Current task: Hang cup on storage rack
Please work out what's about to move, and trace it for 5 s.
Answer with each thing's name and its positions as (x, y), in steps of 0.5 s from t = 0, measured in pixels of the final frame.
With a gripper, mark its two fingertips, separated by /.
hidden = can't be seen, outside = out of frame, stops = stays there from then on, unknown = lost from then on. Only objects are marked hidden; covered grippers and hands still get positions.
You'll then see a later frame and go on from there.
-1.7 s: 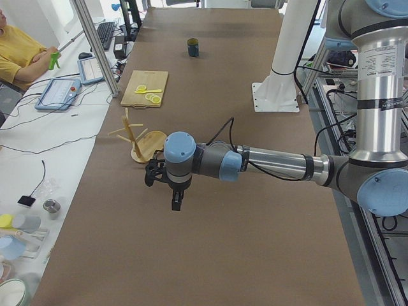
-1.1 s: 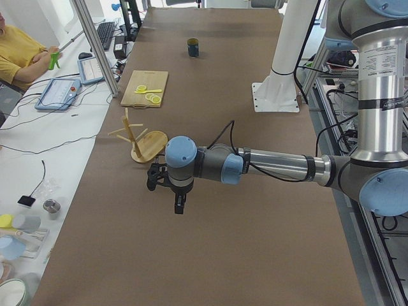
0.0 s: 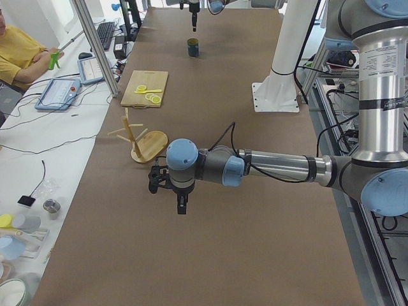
dark blue cup with yellow interior: (193, 47) (193, 47) (193, 47) (192, 47) (192, 55) (193, 67) (201, 76) (208, 85) (213, 90) stops
robot's left gripper: (183, 209)/(184, 187) (182, 209)/(184, 186) (182, 209)/(184, 186) (182, 209)/(184, 186) (182, 209)/(184, 186) (180, 208)/(182, 185) (178, 208)/(181, 185) (177, 208)/(180, 186) (177, 208)/(180, 185) (175, 202)/(179, 180) (175, 167)/(182, 148)
robot's right gripper: (194, 31)/(195, 26) (192, 39)/(192, 35) (191, 42)/(192, 38) (192, 42)/(192, 42) (189, 45)/(189, 44) (191, 61)/(191, 61) (198, 72)/(198, 72) (205, 80)/(205, 79) (210, 83)/(209, 83) (211, 85)/(210, 82) (207, 80)/(206, 77)

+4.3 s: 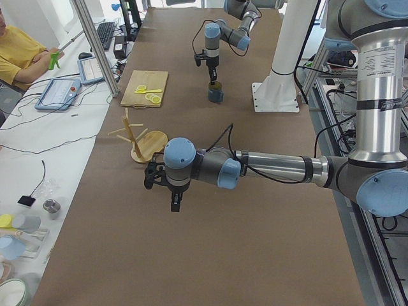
dark blue cup with yellow interior: (215, 92) (215, 92) (215, 92) (215, 92) (215, 92) (215, 92) (215, 92) (215, 92) (215, 92) (214, 92) (199, 89)
robot's left gripper: (176, 206)/(180, 184) (174, 180)/(180, 159) (180, 141)/(189, 124) (191, 121)/(201, 108) (208, 113)/(218, 101) (222, 107)/(232, 98) (221, 97)/(231, 90) (216, 99)/(226, 93) (213, 101)/(222, 95) (215, 99)/(221, 95) (217, 96)/(219, 94)
robot's right gripper: (211, 84)/(210, 83) (209, 83)/(208, 80) (201, 72)/(200, 69) (191, 53)/(192, 50) (188, 32)/(188, 29) (188, 26)/(189, 22) (188, 21)/(189, 16) (188, 19)/(189, 14) stops

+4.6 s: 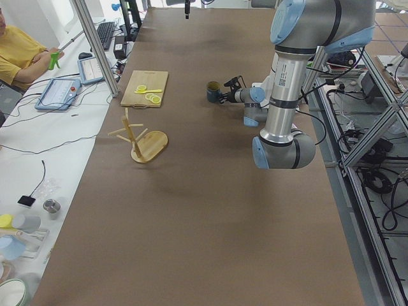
dark blue cup with yellow interior: (214, 92) (195, 88) (176, 84) (154, 82) (133, 82) (126, 88) (124, 98) (125, 105) (126, 111) (128, 113) (129, 114)
robot's left gripper: (216, 98)/(220, 96) (215, 93)/(217, 91) (194, 86)/(195, 83) (163, 82)/(162, 79) (142, 80)/(139, 77) (132, 81)/(129, 79) (131, 92)/(128, 91) (132, 100)/(129, 99) (133, 106)/(130, 105) (136, 109)/(130, 107) (153, 117)/(138, 111)

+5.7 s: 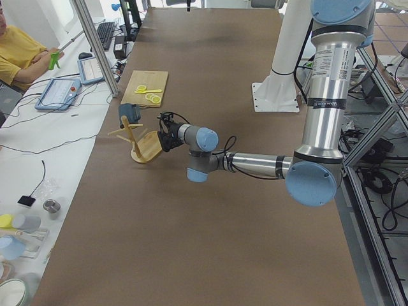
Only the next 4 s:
robot's left gripper: (164, 135)/(159, 118) (161, 164)/(163, 143) (152, 206)/(157, 184) (153, 244)/(162, 223) (169, 235)/(174, 211) (182, 226)/(184, 202) (182, 218)/(185, 196) (180, 214)/(184, 192) (181, 213)/(184, 191)
robot's right gripper: (188, 11)/(189, 6) (188, 11)/(189, 6) (188, 11)/(189, 5) (189, 11)/(190, 6) (191, 13)/(192, 7) (196, 11)/(197, 5) stops

